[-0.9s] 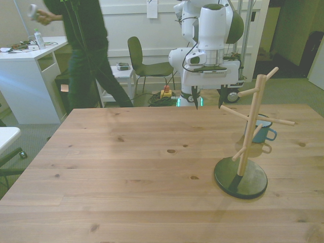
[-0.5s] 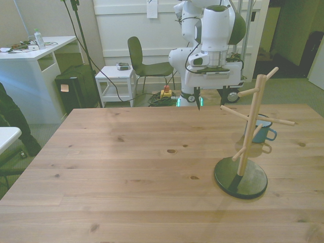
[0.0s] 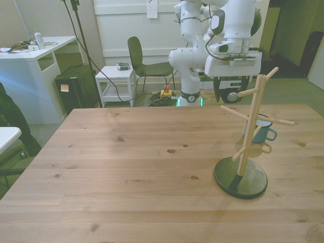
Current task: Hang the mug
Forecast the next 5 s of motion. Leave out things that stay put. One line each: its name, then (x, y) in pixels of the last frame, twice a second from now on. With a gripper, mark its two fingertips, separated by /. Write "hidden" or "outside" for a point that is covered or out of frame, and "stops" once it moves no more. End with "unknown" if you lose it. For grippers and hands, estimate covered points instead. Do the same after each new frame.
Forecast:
blue mug: (259, 129) (259, 129) (259, 129) (259, 129) (259, 129) (259, 129) (259, 129) (258, 129) (253, 128) (250, 114) (249, 101)
robot gripper: (218, 103)/(241, 102) (235, 104)/(256, 106) (248, 107)/(262, 106) (256, 108)/(266, 111) (258, 115)/(264, 118) (258, 119)/(263, 124) (258, 121)/(262, 125) (258, 123)/(260, 125) (257, 124)/(258, 125) (255, 111)/(257, 112) (254, 96)/(256, 97)

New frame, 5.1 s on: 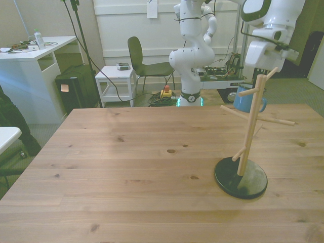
blue mug: (249, 98) (245, 76) (242, 58) (247, 58) (252, 59) (255, 60) (258, 61) (262, 61) (254, 63) (250, 69) (249, 80)
robot gripper: (254, 93)/(256, 94) (250, 69)/(253, 70) (248, 50)/(251, 51) (252, 50)/(255, 51) (256, 49)/(259, 50) (259, 51)/(262, 52) (263, 52)/(266, 53) (266, 52)/(269, 53) (260, 54)/(263, 55) (256, 59)/(259, 60) (252, 63)/(259, 65)

